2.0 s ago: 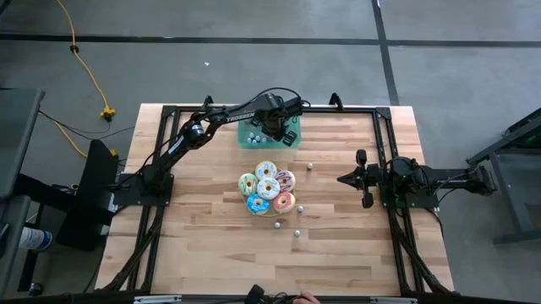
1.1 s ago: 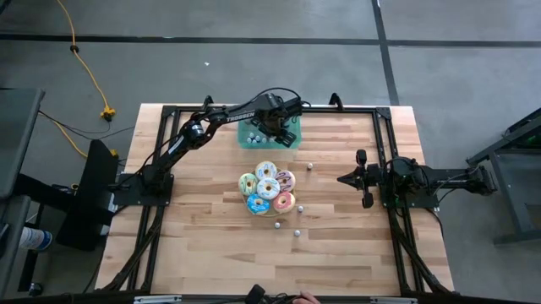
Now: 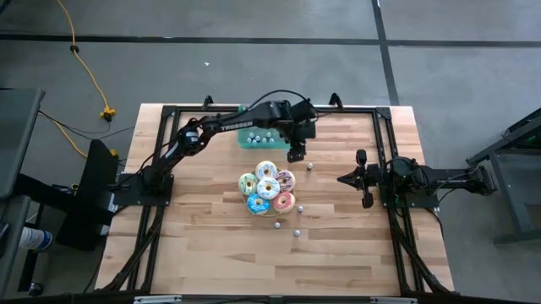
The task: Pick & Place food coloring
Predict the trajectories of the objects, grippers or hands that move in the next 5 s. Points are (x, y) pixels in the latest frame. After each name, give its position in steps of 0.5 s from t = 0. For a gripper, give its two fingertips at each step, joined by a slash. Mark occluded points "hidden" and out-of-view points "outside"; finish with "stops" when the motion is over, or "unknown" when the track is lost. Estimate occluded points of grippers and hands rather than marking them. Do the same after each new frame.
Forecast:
robot's left gripper: (304, 142)/(305, 151) (308, 154)/(306, 164) (311, 160)/(309, 170) (314, 159)/(311, 169) (312, 160)/(309, 170) (312, 162)/(310, 169) (312, 164)/(310, 170) (313, 163)/(312, 168) (312, 165)/(312, 166) (314, 154)/(314, 155) (304, 147)/(305, 148)

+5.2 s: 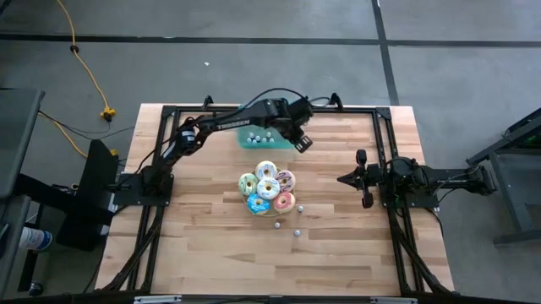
robot's left gripper: (299, 137)/(300, 138) (291, 127)/(292, 128) (285, 129)/(286, 129) (280, 126)/(281, 127) (277, 127)/(278, 128) (276, 125)/(277, 125) (276, 126)/(278, 127) (276, 126)/(278, 127) (274, 126)/(280, 128) (278, 122)/(285, 124) (289, 128)/(294, 134)

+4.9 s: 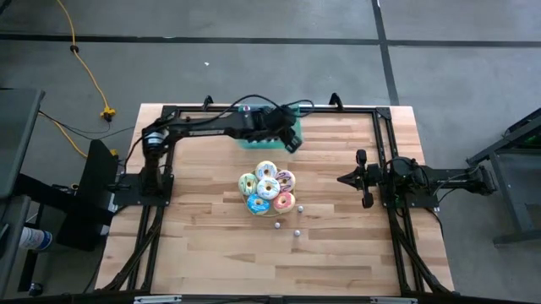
robot's left gripper: (287, 123)/(293, 129) (282, 161)/(282, 170) (267, 194)/(262, 202) (270, 217)/(264, 224) (277, 218)/(272, 225) (280, 220)/(276, 227) (281, 221)/(277, 228) (281, 223)/(277, 230) (280, 225)/(278, 228) (282, 224)/(281, 226) (285, 216)/(285, 218)

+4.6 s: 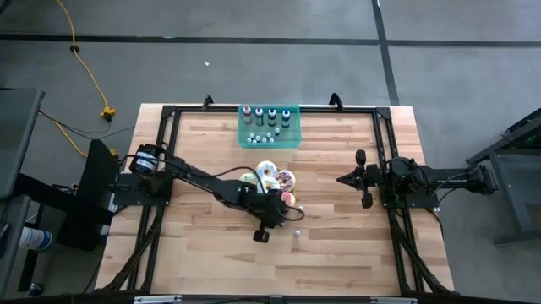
robot's left gripper: (282, 223)/(281, 225) (286, 211)/(286, 214) (281, 176)/(282, 178) (274, 139)/(276, 140) (277, 127)/(279, 128) (288, 127)/(290, 128) stops

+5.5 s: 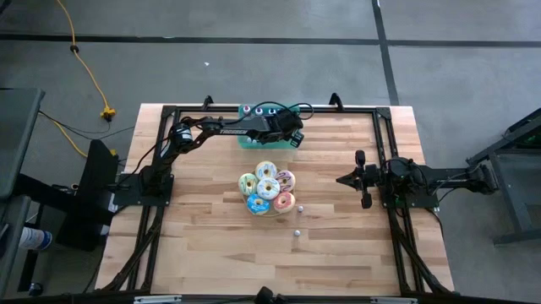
robot's left gripper: (285, 126)/(288, 128) (285, 126)/(290, 130) (285, 125)/(290, 129) (298, 119)/(303, 124) (310, 141)/(313, 148) (297, 182)/(294, 190) (290, 211)/(285, 218) (293, 231)/(288, 238) (298, 231)/(294, 238) stops

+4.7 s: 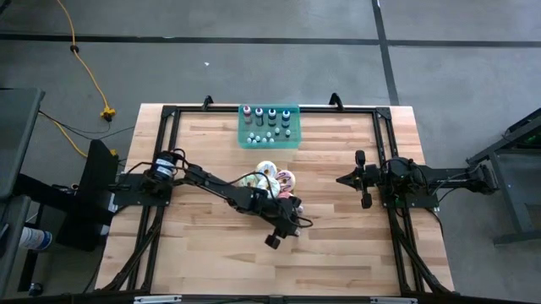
robot's left gripper: (301, 229)/(298, 236) (301, 230)/(297, 237) (301, 230)/(298, 237) (300, 233)/(299, 236) (304, 234)/(303, 236) (304, 215)/(304, 218) (278, 174)/(279, 176) (260, 141)/(261, 142) (245, 127)/(247, 128) stops

